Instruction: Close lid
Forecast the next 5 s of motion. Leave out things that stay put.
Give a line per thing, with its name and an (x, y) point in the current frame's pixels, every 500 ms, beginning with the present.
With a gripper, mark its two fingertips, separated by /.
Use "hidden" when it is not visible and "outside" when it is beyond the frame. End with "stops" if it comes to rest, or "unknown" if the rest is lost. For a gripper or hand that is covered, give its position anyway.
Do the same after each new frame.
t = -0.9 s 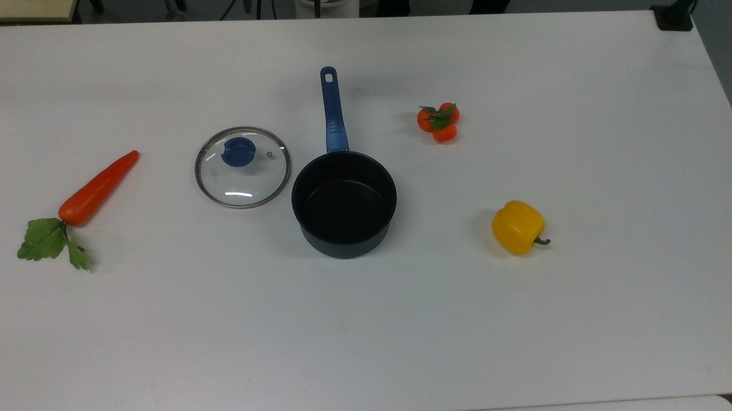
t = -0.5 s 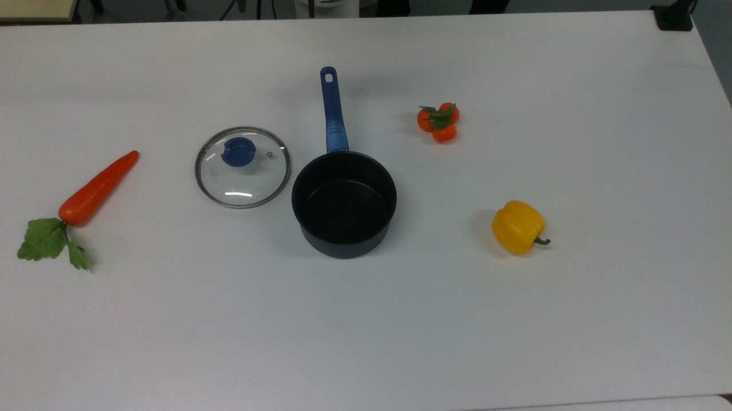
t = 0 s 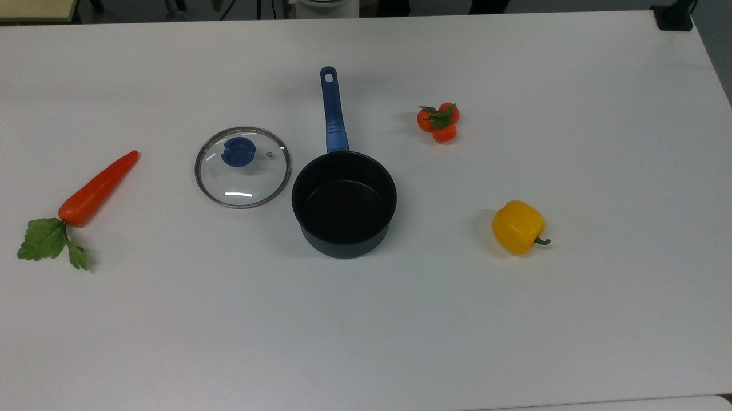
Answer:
glass lid with blue knob: (242, 167) (242, 167) (242, 167) (242, 167) (240, 166) (227, 152) (264, 146) (310, 165) (331, 183) (339, 192) (344, 195)
gripper: (222, 8)/(285, 14) (194, 59)/(251, 65) (207, 122)/(257, 128) (215, 151)/(263, 155) (223, 154)/(254, 157) (206, 137)/(239, 141) (233, 130)/(271, 132) (300, 143)/(338, 143) (310, 173)/(346, 171) (323, 178)/(359, 176) (325, 181)/(361, 179)

